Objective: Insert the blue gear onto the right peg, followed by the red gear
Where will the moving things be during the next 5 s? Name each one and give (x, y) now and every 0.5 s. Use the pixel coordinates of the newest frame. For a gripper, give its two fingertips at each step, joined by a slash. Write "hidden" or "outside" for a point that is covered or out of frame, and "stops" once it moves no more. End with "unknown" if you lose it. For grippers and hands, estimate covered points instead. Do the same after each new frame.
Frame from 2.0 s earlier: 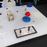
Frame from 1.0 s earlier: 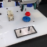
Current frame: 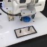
blue gear: (27, 19) (27, 19) (27, 19) (28, 19) (30, 18) (31, 18) (32, 21) (32, 25) (31, 26) (31, 26) (31, 26)
robot gripper: (22, 21)/(33, 18) (22, 22)/(33, 19) (22, 21)/(32, 19) (24, 21)/(32, 19) (25, 20)/(34, 18) (27, 20)/(36, 18) (28, 24)/(38, 22) (27, 28)/(38, 26) (26, 29)/(37, 27) (26, 29)/(37, 27) (26, 29)/(36, 27)

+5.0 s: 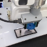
blue gear: (31, 26) (31, 26) (30, 25) (30, 26) (30, 25) (30, 26) (30, 26) (30, 27) stops
robot gripper: (26, 29)/(36, 27) (26, 29)/(36, 27) (25, 28)/(36, 26) (25, 28)/(35, 26) (25, 28)/(36, 26) (24, 29)/(35, 27) (25, 29)/(35, 27) (25, 29)/(35, 27) stops

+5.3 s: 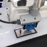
blue gear: (30, 27) (30, 27) (30, 28) (30, 28) (29, 30) (29, 30) stops
robot gripper: (25, 29)/(35, 27) (25, 30)/(35, 28) (25, 30)/(35, 28) (25, 31)/(35, 29) (25, 33)/(35, 31) (24, 31)/(36, 28) (23, 27)/(37, 24) (23, 21)/(36, 18) (23, 15)/(34, 13) (23, 13)/(33, 11) (23, 14)/(33, 13)

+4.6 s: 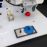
red gear: (28, 14) (28, 14) (28, 14) (28, 13) (29, 12) (30, 11) (31, 11) (32, 12) (34, 15) (34, 20) (34, 24)
robot gripper: (23, 13)/(33, 11) (23, 15)/(33, 13) (23, 16)/(33, 14) (24, 16)/(33, 14) (25, 14)/(33, 13) (27, 13)/(33, 12) (28, 13)/(34, 12) (28, 14)/(35, 13) (30, 17)/(38, 16) (30, 23)/(38, 21) (30, 27)/(38, 25)

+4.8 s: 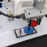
red gear: (34, 23) (33, 24) (33, 25) (32, 26) (32, 25) (32, 25) (31, 26) (31, 26) (31, 26) (30, 26) (30, 27)
robot gripper: (30, 27)/(38, 25) (30, 27)/(38, 25) (29, 28)/(37, 26) (29, 29)/(36, 27) (28, 28)/(36, 27) (28, 28)/(36, 27) (27, 28)/(35, 27) (27, 29)/(35, 27) (27, 29)/(35, 27) (27, 29)/(35, 27) (26, 30)/(34, 28)

